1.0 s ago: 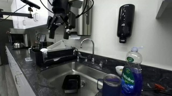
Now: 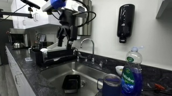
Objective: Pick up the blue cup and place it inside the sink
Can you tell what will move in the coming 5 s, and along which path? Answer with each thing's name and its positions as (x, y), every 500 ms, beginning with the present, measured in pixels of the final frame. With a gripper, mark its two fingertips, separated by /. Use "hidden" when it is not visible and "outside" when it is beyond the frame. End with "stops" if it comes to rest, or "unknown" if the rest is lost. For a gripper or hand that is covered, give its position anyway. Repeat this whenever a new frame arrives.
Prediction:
blue lidded cup with handle: (111, 86) (111, 86) (111, 86) (111, 86) (111, 86) (110, 86) (110, 85) (103, 70) (90, 64) (87, 70) (87, 79)
gripper: (69, 49)/(60, 46) (81, 62)/(77, 57) (91, 72)/(91, 66) (95, 81)/(97, 74) (98, 85)/(100, 78) (100, 84)/(101, 80) (100, 83)/(100, 81) (95, 69)/(95, 68) (83, 60)/(82, 60) (80, 69)/(79, 68) (83, 79)/(82, 78)

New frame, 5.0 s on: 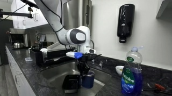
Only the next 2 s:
blue lidded cup with handle: (87, 79) (93, 84) (94, 86) stops
gripper: (83, 79)/(82, 78) (89, 85)/(88, 84) (89, 87)/(88, 86) (90, 85)/(87, 82) (86, 74)/(78, 69)

